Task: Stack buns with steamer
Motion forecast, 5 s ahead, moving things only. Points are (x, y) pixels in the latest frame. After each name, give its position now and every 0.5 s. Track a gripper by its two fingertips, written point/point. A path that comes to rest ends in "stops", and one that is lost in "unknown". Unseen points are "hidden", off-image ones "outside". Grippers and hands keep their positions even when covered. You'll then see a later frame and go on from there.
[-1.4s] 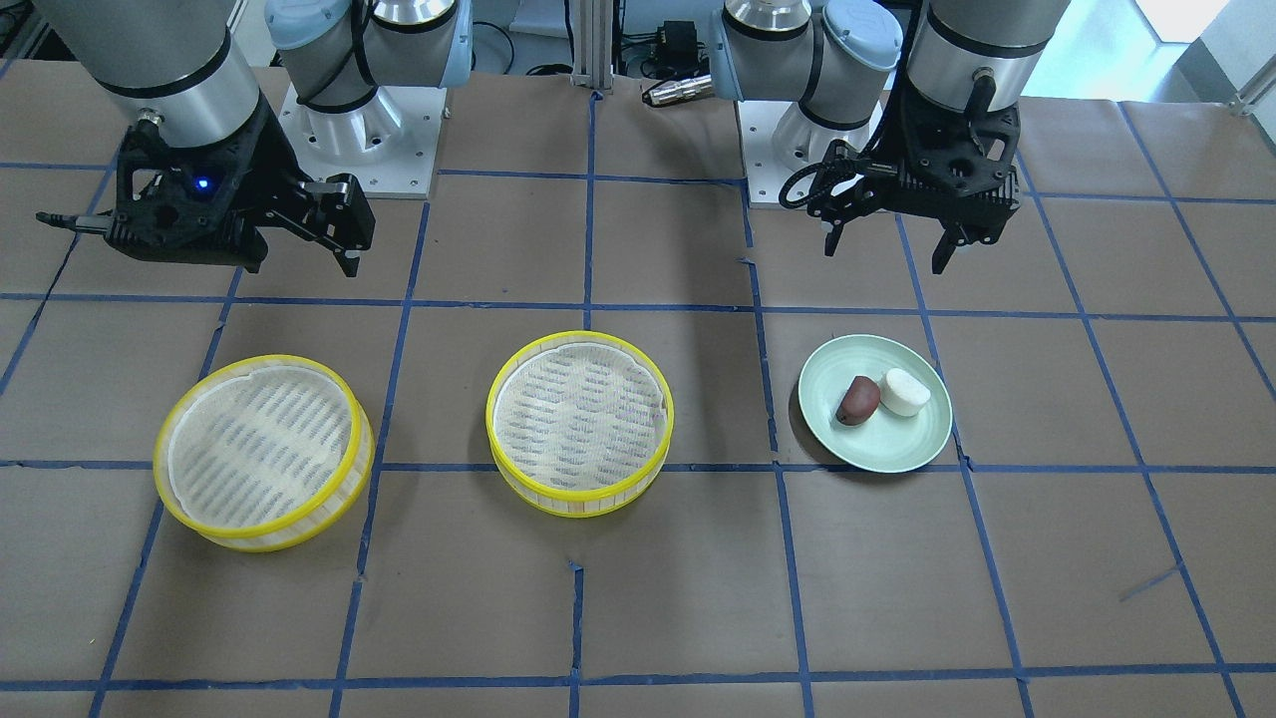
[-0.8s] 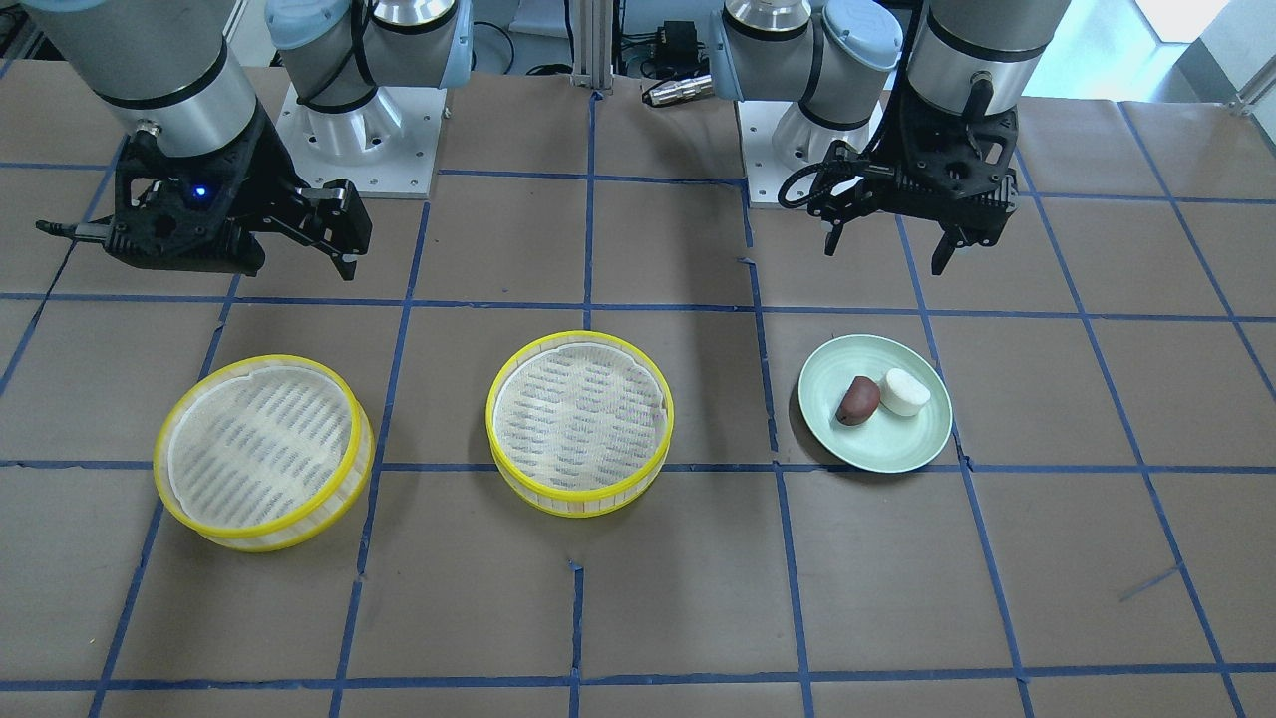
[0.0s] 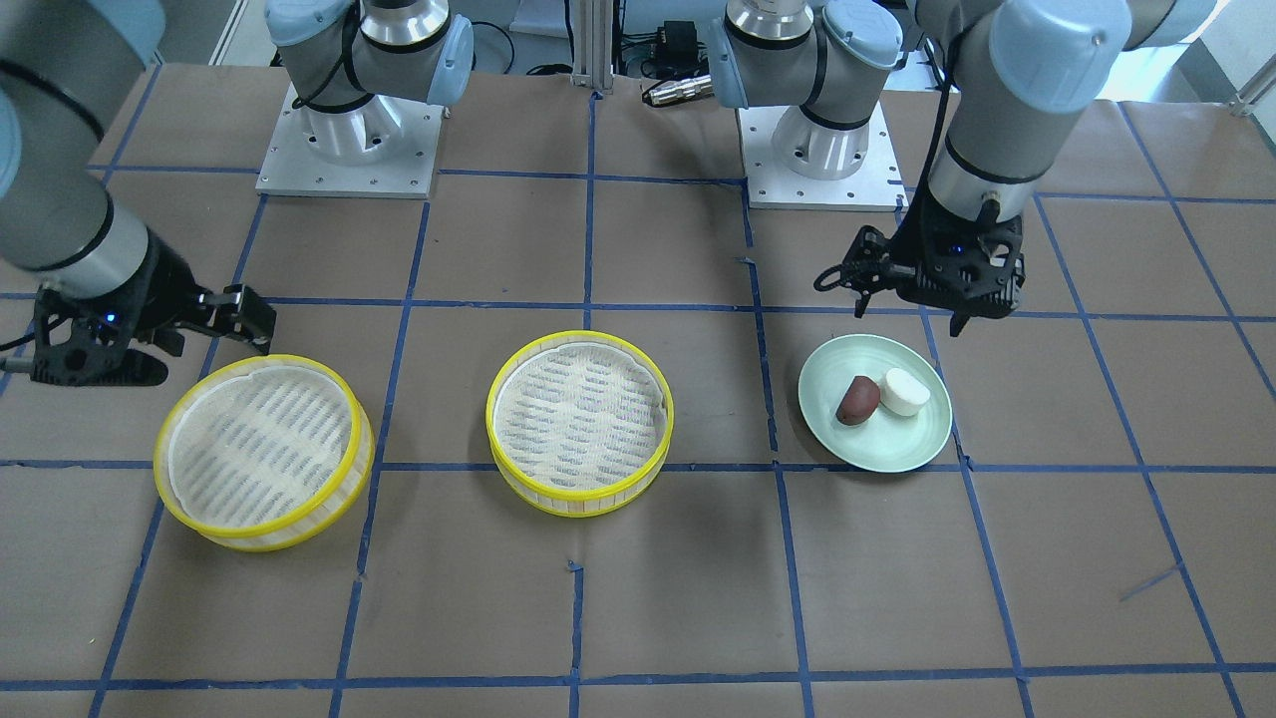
yellow-rimmed steamer tray: (263, 453) (263, 453) (262, 452) (250, 443) (238, 434) (279, 429) (332, 425) (386, 421) (478, 417) (551, 412) (581, 404)
white bun: (905, 393) hidden hidden hidden hidden hidden hidden (618, 439) hidden hidden hidden
brown bun: (857, 401) (860, 401) (864, 401) (875, 406) (885, 410) (887, 411) (887, 411) (887, 411) hidden hidden hidden
robot's left gripper: (967, 364)/(890, 349) (954, 396)/(888, 383) (938, 399)/(888, 392) (921, 394)/(912, 393) (914, 372)/(909, 372) (796, 356)/(790, 356) (654, 407)/(650, 408) (654, 407)/(599, 411) (767, 419)/(688, 414) (890, 413)/(815, 404) (909, 403)/(844, 395)
robot's right gripper: (229, 394)/(155, 398) (188, 444)/(121, 453) (192, 443)/(151, 450) (176, 447)/(168, 448) (153, 443)/(145, 444) (136, 430)/(127, 431) (161, 427)/(153, 428) (292, 427)/(284, 428) (386, 416)/(378, 417) (464, 408)/(456, 409) (484, 403)/(477, 403)

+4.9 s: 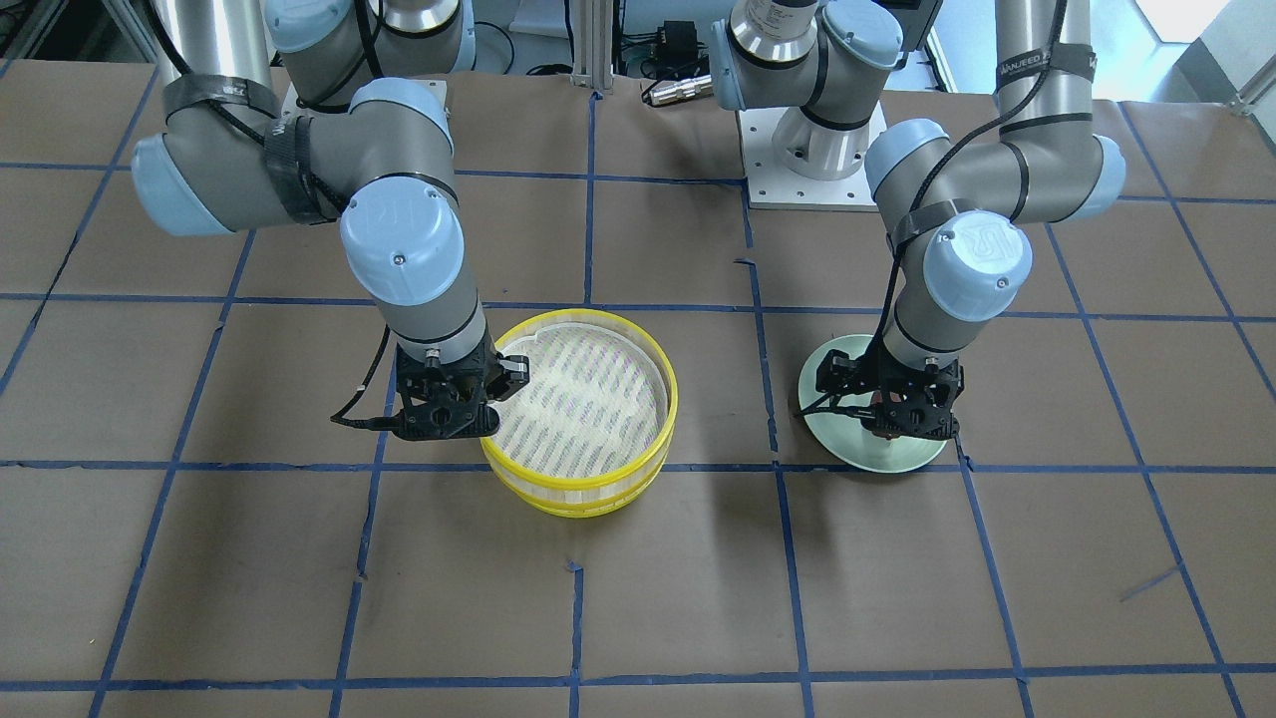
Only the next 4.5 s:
brown bun: hidden hidden hidden (903, 389) (822, 375) (735, 359) (655, 370) (579, 390) (555, 403) (548, 415)
robot's left gripper: (906, 406)/(839, 398) (901, 400)/(851, 395) (903, 405)/(893, 405) (903, 370)/(895, 370) (819, 353)/(812, 353) (721, 341)/(717, 341) (656, 357)/(651, 357) (643, 373)/(590, 375) (731, 362)/(645, 356) (892, 270)/(797, 261)
robot's right gripper: (483, 404)/(476, 404) (486, 403)/(478, 403) (490, 401)/(483, 401) (491, 397)/(484, 398) (487, 394)/(480, 395) (501, 394)/(449, 397) (421, 331)/(328, 330) (379, 252)/(279, 249) stops

